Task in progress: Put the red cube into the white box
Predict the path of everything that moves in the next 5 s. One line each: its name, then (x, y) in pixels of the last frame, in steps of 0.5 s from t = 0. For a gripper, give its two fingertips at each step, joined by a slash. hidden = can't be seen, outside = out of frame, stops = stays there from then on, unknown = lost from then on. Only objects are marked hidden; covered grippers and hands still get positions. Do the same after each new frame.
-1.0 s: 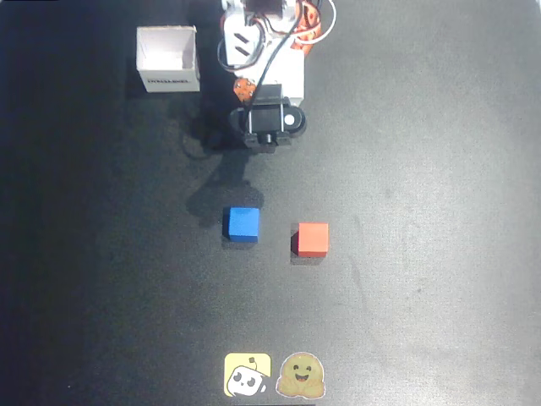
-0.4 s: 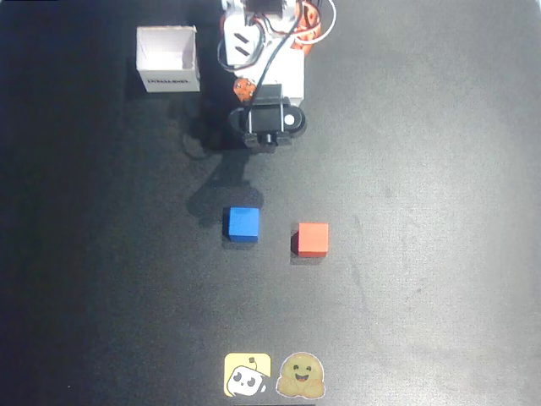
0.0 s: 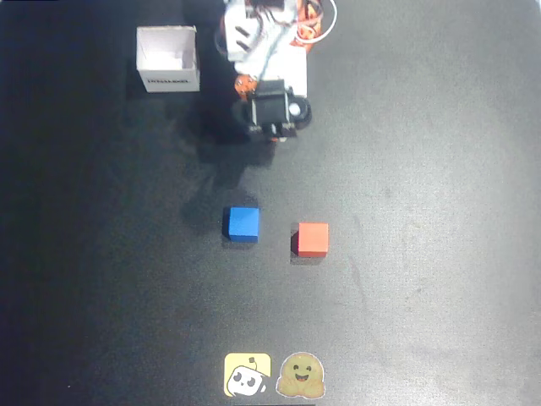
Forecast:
red cube: (313, 239) (313, 239) (313, 239) (313, 239) (307, 219) (299, 194) (197, 117) (187, 53) (176, 42) (165, 31) (173, 51)
orange and white gripper: (274, 140)/(282, 140) (292, 218)/(316, 217) (276, 246)/(331, 238) (283, 250)/(331, 242) (284, 222)/(323, 225) (283, 187)/(314, 202) (188, 105)/(204, 136) (182, 42)/(185, 76) (171, 32)/(173, 64) (159, 22)/(161, 53) (150, 23)/(160, 59)

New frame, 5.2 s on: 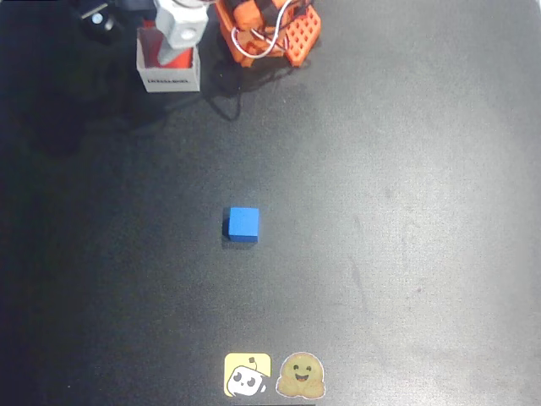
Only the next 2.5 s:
orange and white gripper: (146, 25)/(161, 63) (152, 62)/(154, 74) (208, 104)/(213, 111) (265, 147)/(273, 148) (269, 164)/(277, 165) (269, 151)/(277, 152)

